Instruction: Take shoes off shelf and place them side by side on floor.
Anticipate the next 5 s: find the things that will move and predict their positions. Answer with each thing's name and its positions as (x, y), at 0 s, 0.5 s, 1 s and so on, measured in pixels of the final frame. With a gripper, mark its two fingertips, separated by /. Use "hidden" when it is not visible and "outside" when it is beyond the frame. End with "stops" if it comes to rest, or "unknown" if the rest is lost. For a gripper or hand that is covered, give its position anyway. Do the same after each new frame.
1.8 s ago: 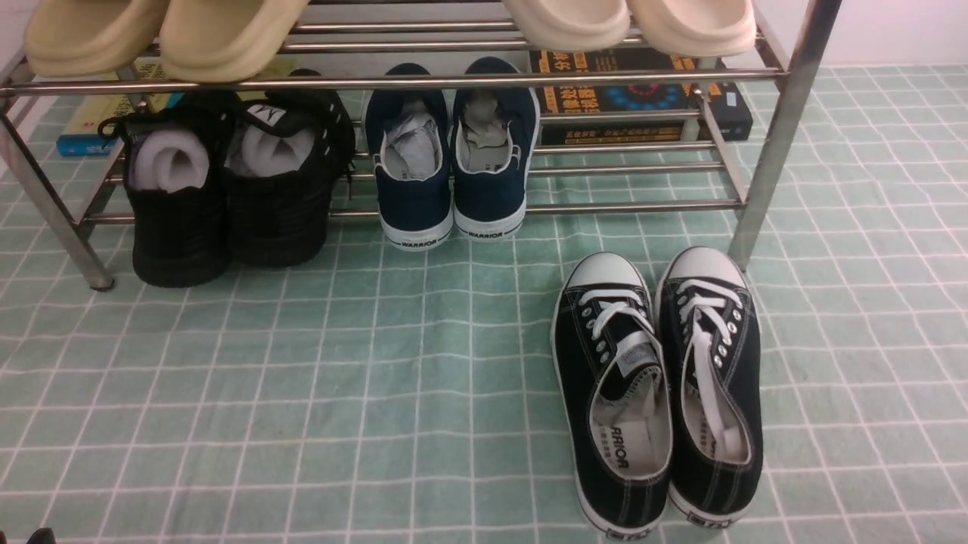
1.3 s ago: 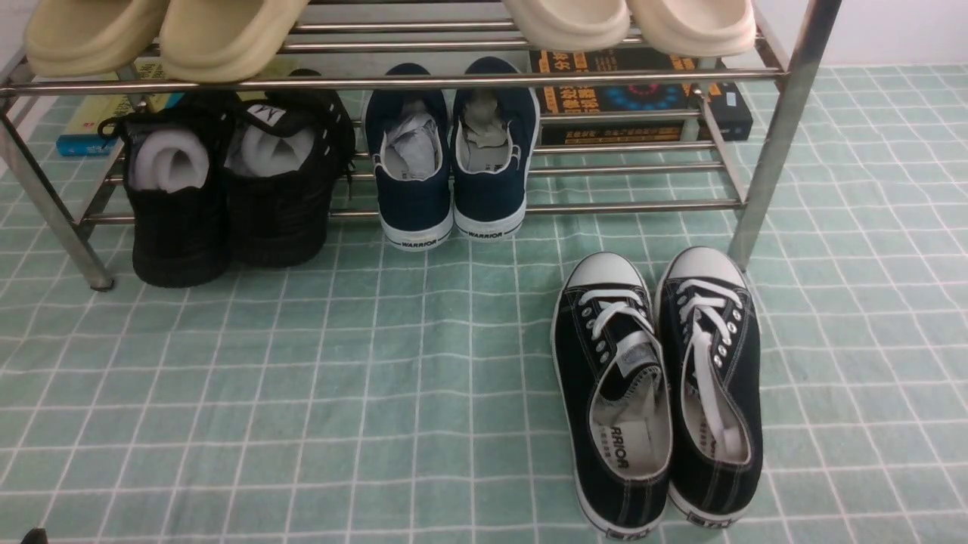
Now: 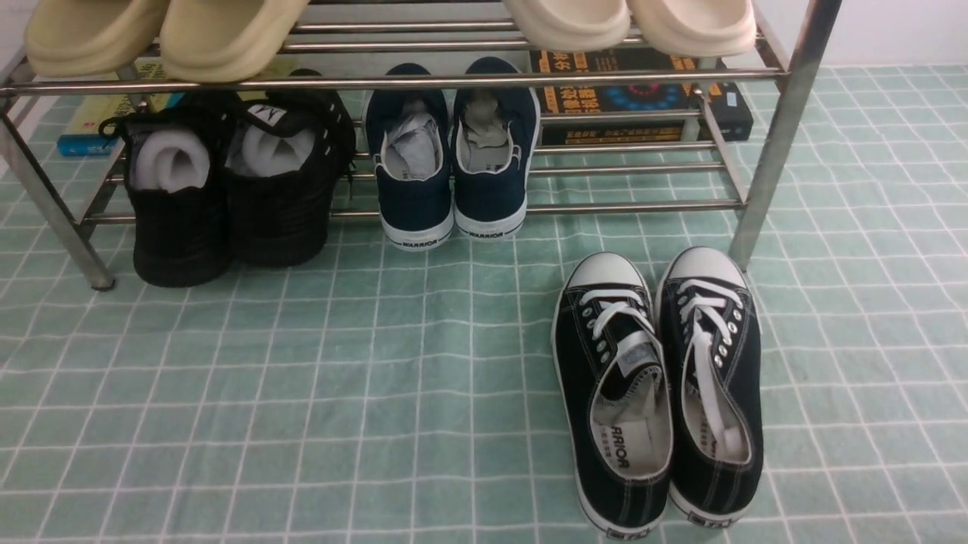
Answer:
black knit sneaker (left foot): (181, 187) (181, 187) (181, 187) (181, 188) (174, 199) (137, 221) (67, 290) (93, 385) (136, 398) (144, 414) (144, 414)
robot's left gripper: outside (64, 375)/(77, 369) (63, 194)/(122, 159) (118, 205)/(171, 178) (151, 216)/(170, 209) (91, 217)/(93, 217) outside (33, 391)/(35, 390) (67, 420)/(81, 411) outside/(30, 271) (139, 175)/(159, 164)

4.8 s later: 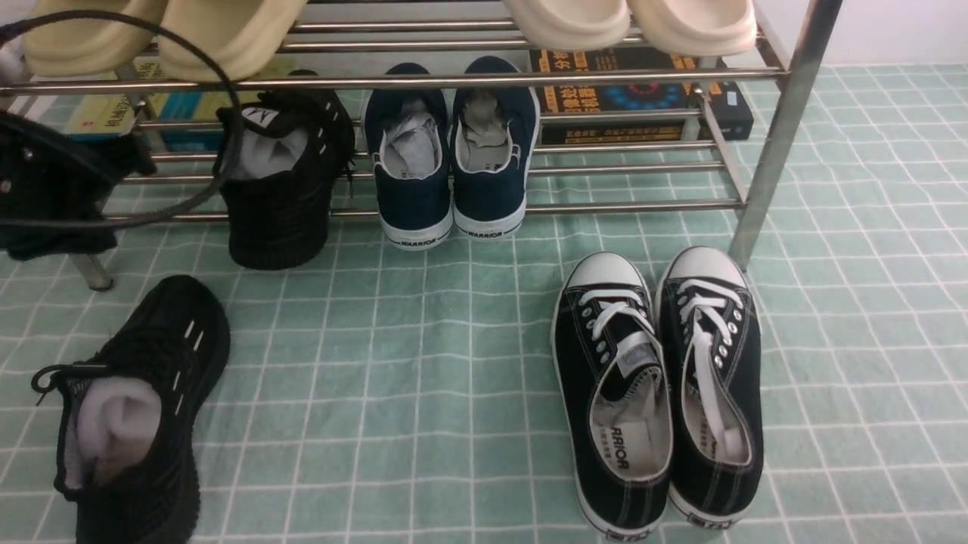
black knit sneaker (right foot): (283, 172) (283, 172) (285, 173) (266, 227) (233, 316) (245, 351) (258, 386) (265, 411) stops
robot's left gripper: (103, 230)/(103, 230) (169, 185)/(218, 151) (205, 204)/(239, 175) (210, 196)/(212, 195) (174, 273)/(177, 271) (190, 338)/(192, 336) (198, 385)/(201, 383) (187, 389)/(216, 365) (53, 279)/(59, 278) (103, 395)/(103, 395) (74, 422)/(74, 422)

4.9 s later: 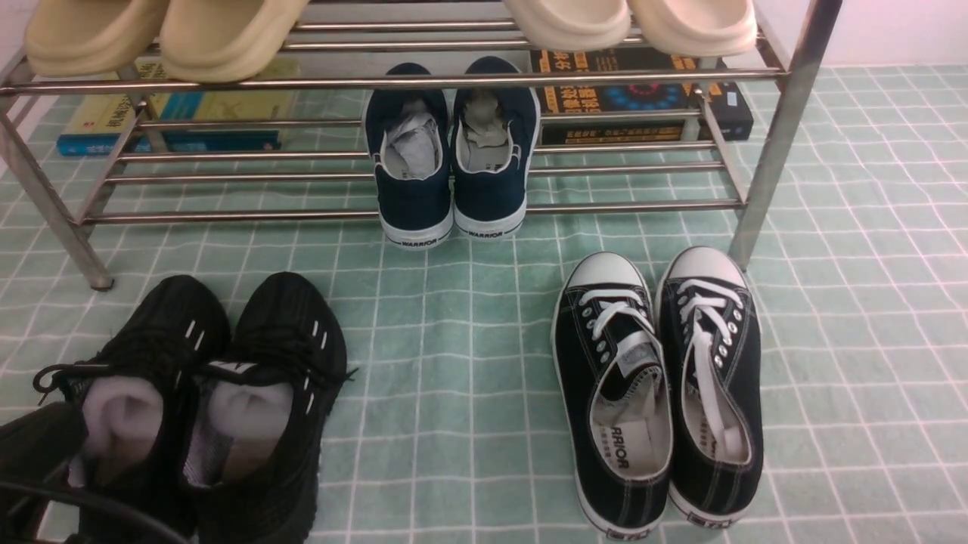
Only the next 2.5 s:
robot's left gripper: (64, 408)/(64, 408) (51, 432)/(54, 432) (28, 542)/(33, 541) (20, 542)/(28, 541) stops

